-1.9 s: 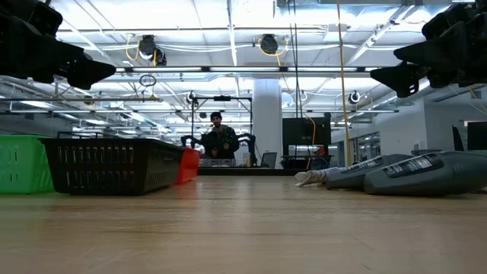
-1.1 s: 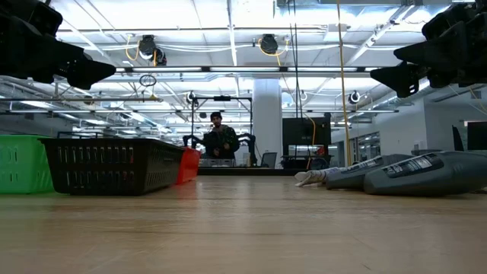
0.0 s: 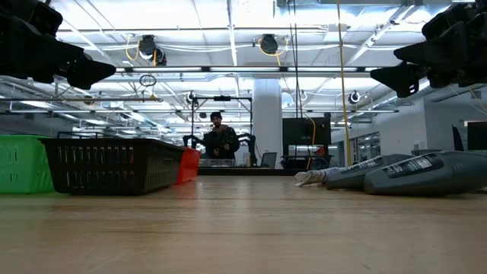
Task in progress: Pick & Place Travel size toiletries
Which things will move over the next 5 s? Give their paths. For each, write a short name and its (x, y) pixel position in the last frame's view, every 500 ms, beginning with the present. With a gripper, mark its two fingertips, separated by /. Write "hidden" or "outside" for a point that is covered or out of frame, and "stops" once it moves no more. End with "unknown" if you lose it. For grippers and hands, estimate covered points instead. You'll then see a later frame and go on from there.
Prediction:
robot's right gripper: (398, 86)/(375, 100) (398, 86)/(375, 100) (398, 86)/(375, 100) (398, 86)/(375, 100) (398, 86)/(375, 100) (398, 86)/(375, 100) (398, 86)/(375, 100) (398, 86)/(375, 100) (389, 47)/(371, 75) (379, 46)/(369, 79) (369, 76)/(373, 102)

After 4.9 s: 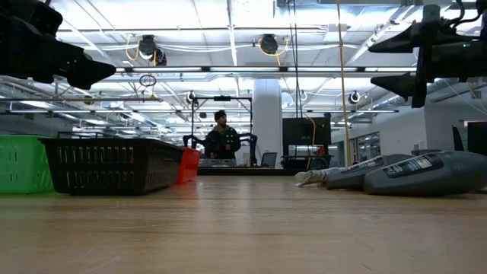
wrapped black oval compact: (329, 175) (329, 175) (329, 175) (329, 175) (331, 175) (350, 159) (330, 112) (309, 96) (291, 89) (280, 85) (282, 86)
robot's left gripper: (116, 70)/(85, 55) (116, 70)/(85, 55) (116, 70)/(84, 55) (116, 70)/(84, 55) (116, 70)/(84, 55) (116, 70)/(84, 55) (116, 68)/(84, 53) (119, 41)/(94, 7) (127, 94)/(133, 67) (183, 67)/(191, 40) (264, 66)/(283, 47)
robot's right gripper: (369, 74)/(373, 100) (362, 84)/(372, 100) (376, 158)/(390, 153) (367, 185)/(383, 179) (375, 186)/(383, 184) (369, 168)/(369, 168) (336, 115)/(336, 115) (304, 85)/(304, 85) (287, 88)/(287, 88) (284, 94)/(284, 94) (288, 92)/(288, 92)

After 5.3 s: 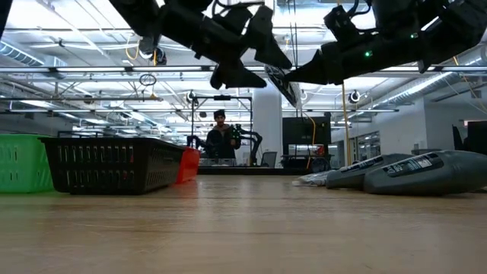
wrapped black oval compact: (282, 86) (280, 85) (263, 81) (188, 75) (129, 110) (110, 126) hidden hidden hidden hidden hidden
robot's left gripper: (269, 83)/(291, 66) (275, 79)/(282, 72) (266, 67)/(266, 67) (183, 63)/(184, 63) (131, 102)/(131, 102) (108, 120)/(112, 120) (100, 121)/(121, 122) (122, 91)/(148, 87) (160, 63)/(180, 55) (162, 69)/(183, 61) (163, 68)/(183, 60)
robot's right gripper: (286, 84)/(286, 84) (286, 85)/(286, 85) (287, 89)/(289, 89) (309, 66)/(313, 72) (321, 57)/(324, 65) (321, 58)/(324, 66) (322, 61)/(325, 68) (325, 69)/(327, 75) (392, 150)/(396, 149) (407, 170)/(415, 171) (394, 179)/(402, 188)

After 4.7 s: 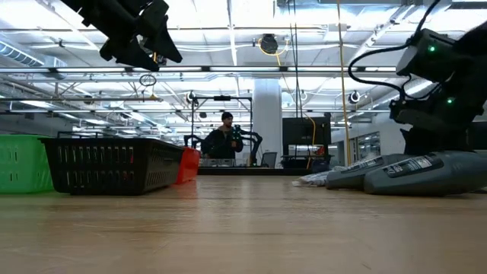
wrapped round gray compact: hidden hidden hidden hidden (321, 88) (318, 80) (317, 79) (315, 77) (305, 71) (221, 80) (123, 103)
clear plastic toiletry packet: (314, 180) (301, 180) (300, 180) (297, 180) stops
small white-capped tube: hidden (326, 177) (324, 177) (317, 177) (310, 176) stops
robot's left gripper: (162, 69)/(183, 61) (163, 68)/(184, 60) (163, 68)/(184, 60) (164, 70)/(185, 59) (194, 81)/(216, 63) (273, 68)/(287, 36) (311, 75)/(330, 47) (309, 81)/(321, 65) (307, 68)/(308, 67) (205, 54)/(205, 54) (124, 104)/(125, 104)
robot's right gripper: (410, 185)/(422, 188) (393, 178)/(400, 187) (394, 181)/(397, 184) (360, 142)/(360, 143) (336, 85)/(336, 85) (336, 85)/(336, 85) (336, 85)/(336, 85) (336, 84)/(336, 84) (336, 79)/(336, 80) (343, 65)/(339, 75) (343, 66)/(339, 76)

